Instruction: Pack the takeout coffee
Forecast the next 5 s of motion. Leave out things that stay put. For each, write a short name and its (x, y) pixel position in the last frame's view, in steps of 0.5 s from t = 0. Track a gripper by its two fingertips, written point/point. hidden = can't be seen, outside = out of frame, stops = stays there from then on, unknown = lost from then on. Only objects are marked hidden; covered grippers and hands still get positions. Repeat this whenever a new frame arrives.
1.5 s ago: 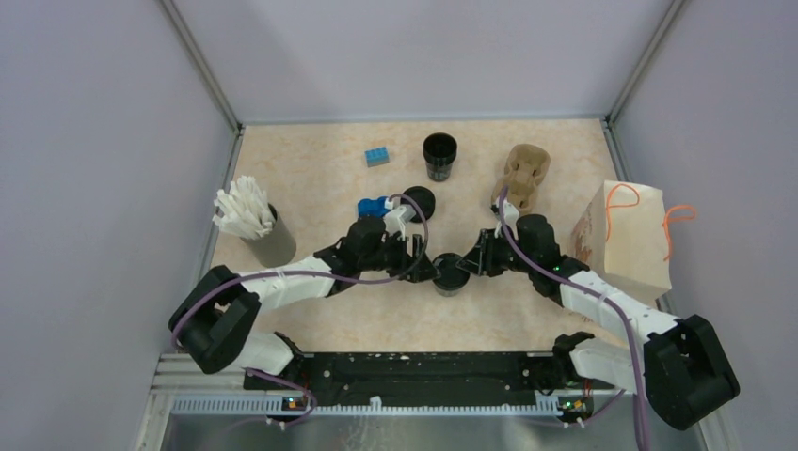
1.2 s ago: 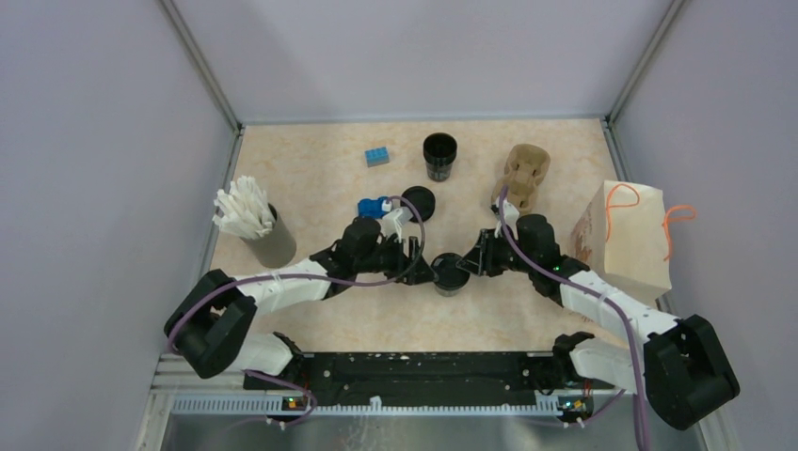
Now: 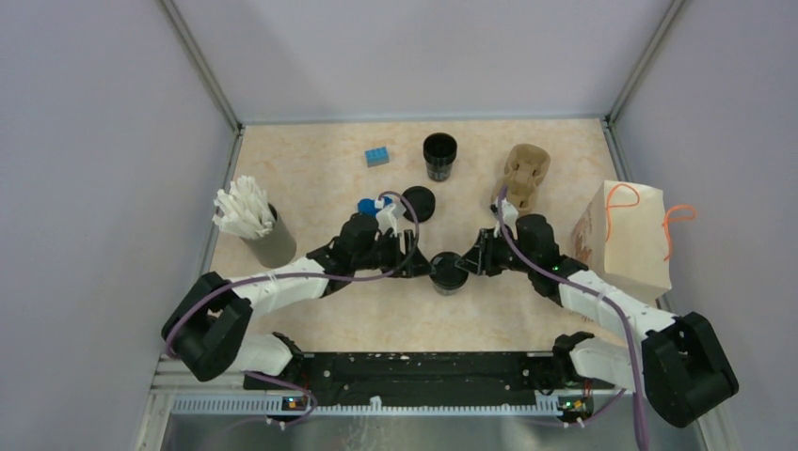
black lidded coffee cup: (449, 273) (447, 274) (445, 276) (447, 278) (447, 280) (445, 282) (443, 284) (443, 285) (442, 285) stops
robot's left gripper: (420, 269)/(435, 270) (426, 259)/(440, 262) (429, 265)/(437, 267) (432, 266)/(438, 267) (431, 273)/(437, 273) (431, 275)/(436, 276) (423, 270)/(437, 272) (404, 243)/(432, 253) (344, 230)/(376, 249) (334, 245)/(365, 267) (329, 243)/(362, 264)
robot's right gripper: (457, 263)/(463, 262) (454, 265)/(460, 263) (453, 268)/(469, 264) (452, 270)/(466, 269) (451, 274)/(460, 273) (452, 275)/(459, 274) (452, 275)/(463, 273) (453, 260)/(475, 256) (432, 278)/(464, 263) (430, 282)/(462, 264) (427, 282)/(456, 266)

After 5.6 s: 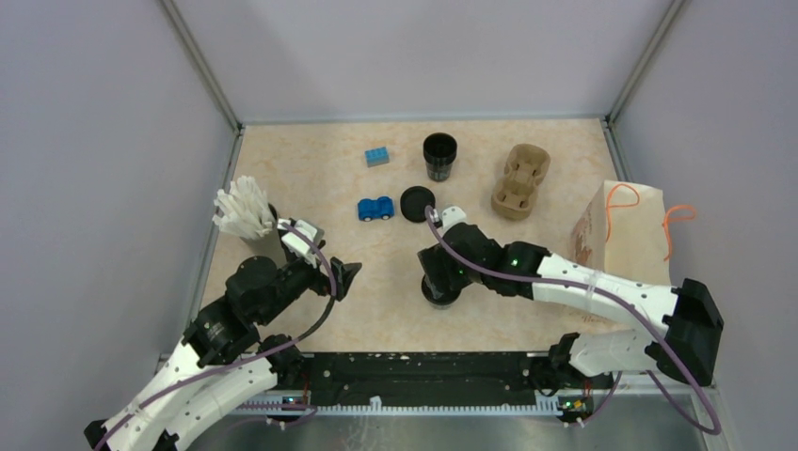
black lidded coffee cup: (440, 287) (438, 288) (434, 290) (438, 285) (444, 280) (424, 263) (372, 236) (338, 229) (330, 232) stops
robot's left gripper: (328, 242)/(360, 263) (326, 242)/(359, 262) (326, 241)/(359, 261) (326, 241)/(359, 261) (341, 247)/(373, 267) (339, 246)/(371, 266) (314, 229)/(352, 241) (286, 229)/(326, 237) (286, 229)/(326, 237) (288, 229)/(328, 239) (294, 229)/(334, 241)
robot's right gripper: (429, 281)/(461, 263) (428, 286)/(459, 267) (426, 287)/(456, 269) (440, 273)/(454, 267) (451, 271)/(456, 269) (453, 255)/(459, 253) (398, 222)/(402, 221) (339, 218)/(343, 218) (337, 221)/(347, 220) (351, 207)/(366, 204) (417, 159)/(429, 155)

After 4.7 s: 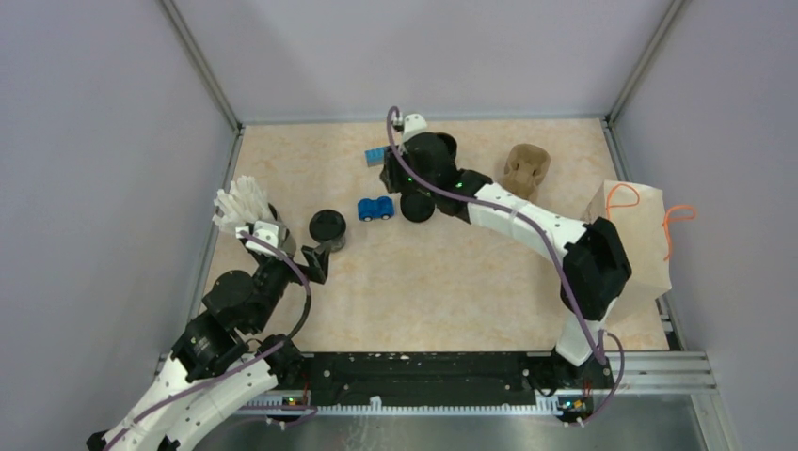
paper bag with orange handles: (620, 249) (620, 249) (620, 249) (620, 249) (620, 249) (617, 251) (614, 254) (590, 256) (551, 257) (514, 264) (483, 266)
robot's left gripper: (291, 230)/(330, 240) (297, 229)/(336, 241) (301, 229)/(339, 242) (301, 229)/(340, 242) (302, 229)/(341, 242) (303, 229)/(342, 242) (308, 230)/(346, 244) (312, 231)/(349, 247) (313, 231)/(350, 247) (323, 236)/(359, 247) (323, 242)/(358, 248)
robot's right gripper: (381, 177)/(393, 173) (421, 151)/(432, 146) (426, 148)/(434, 143) (432, 143)/(441, 139) (496, 153)/(508, 152) (540, 141)/(566, 143) (601, 180)/(646, 191) (589, 206)/(602, 208) (567, 205)/(569, 205) (501, 217)/(503, 217) (442, 228)/(445, 226)

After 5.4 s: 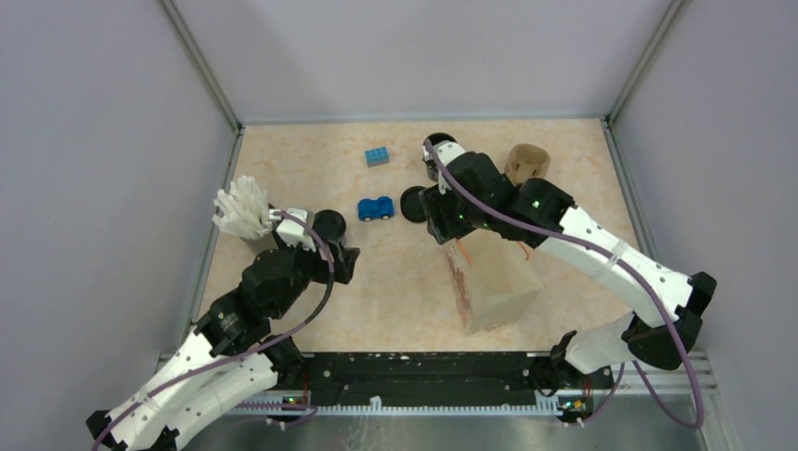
brown cardboard cup carrier: (520, 181) hidden (520, 181) (520, 181) (520, 181) (520, 181) (520, 181) (520, 181) (520, 179) (523, 169) (529, 140)
robot's left gripper: (322, 241)/(358, 249) (325, 239)/(360, 249) (338, 235)/(371, 251) (341, 229)/(376, 232) (355, 231)/(390, 233) (363, 225)/(398, 231) stops
robot's right gripper: (430, 228)/(449, 217) (439, 189)/(465, 178) (518, 134)/(550, 135) (518, 133)/(540, 140) (512, 165)/(531, 171) (514, 176)/(530, 180) (514, 171)/(529, 175) (516, 173)/(528, 176) (517, 175)/(528, 178) (519, 167)/(529, 169) (525, 143)/(535, 146)

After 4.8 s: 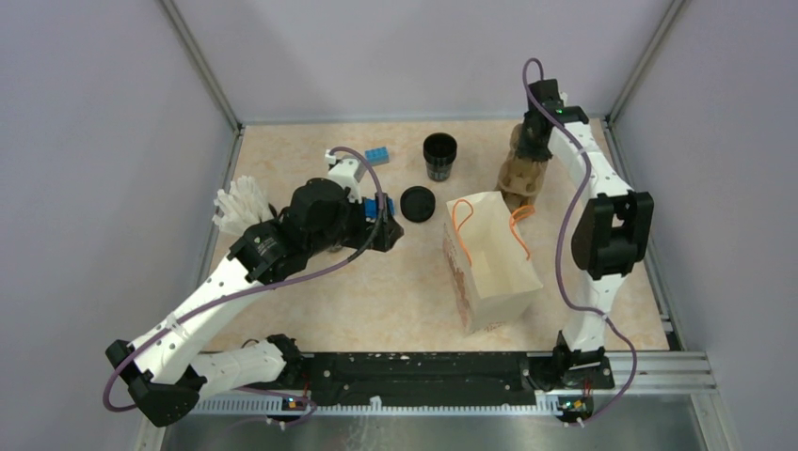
brown cardboard cup carrier: (525, 159) (536, 110) (540, 108) (518, 149) (507, 180) (501, 206) (505, 224) (504, 234) stops
robot's left gripper: (366, 224)/(401, 230) (386, 209)/(419, 218) (423, 199)/(449, 211) (448, 199)/(466, 207) (462, 203)/(462, 203) (462, 201)/(462, 201) (459, 201)/(459, 201) (458, 204)/(458, 204) stops
robot's right gripper: (522, 157)/(532, 159) (533, 111)/(544, 113) (541, 98)/(552, 102) (518, 150)/(525, 155) (491, 167)/(497, 172) (494, 204)/(501, 208) (504, 221)/(513, 222) (501, 230)/(510, 229) (490, 236)/(500, 235) (492, 234)/(503, 232) (501, 229)/(512, 228)

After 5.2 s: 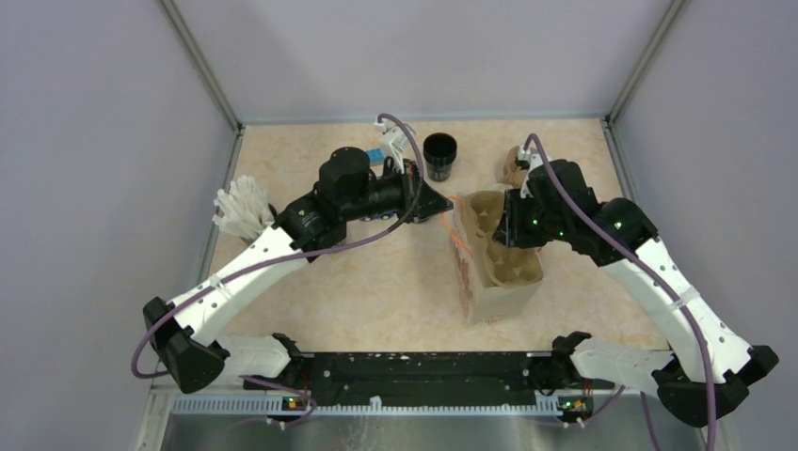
paper bag with orange handles: (495, 258) (490, 251) (490, 246) (493, 245) (495, 247) (497, 249) (497, 249) (497, 249) (497, 249) (490, 248) (476, 247)
brown cardboard cup carrier: (501, 239) (496, 233) (495, 229) (496, 235) (496, 241) (495, 245) (495, 245) (495, 245) (495, 245) (489, 247) (478, 252)
robot's left gripper: (452, 204)/(452, 204) (453, 205)/(453, 205) (453, 209)/(453, 209) (453, 209)/(453, 209) (453, 211)/(453, 211) (439, 207)/(449, 210) (410, 199)/(441, 206) (362, 194)/(398, 194) (342, 205)/(378, 202) (352, 208)/(385, 206) (358, 197)/(390, 195)
robot's right gripper: (497, 235)/(508, 234) (489, 233)/(499, 232) (488, 223)/(498, 224) (489, 232)/(499, 232) (484, 244)/(495, 243) (477, 231)/(496, 227) (476, 205)/(495, 203) (488, 188)/(521, 186) (498, 214)/(529, 206) (504, 211)/(507, 210) (482, 201)/(483, 201)

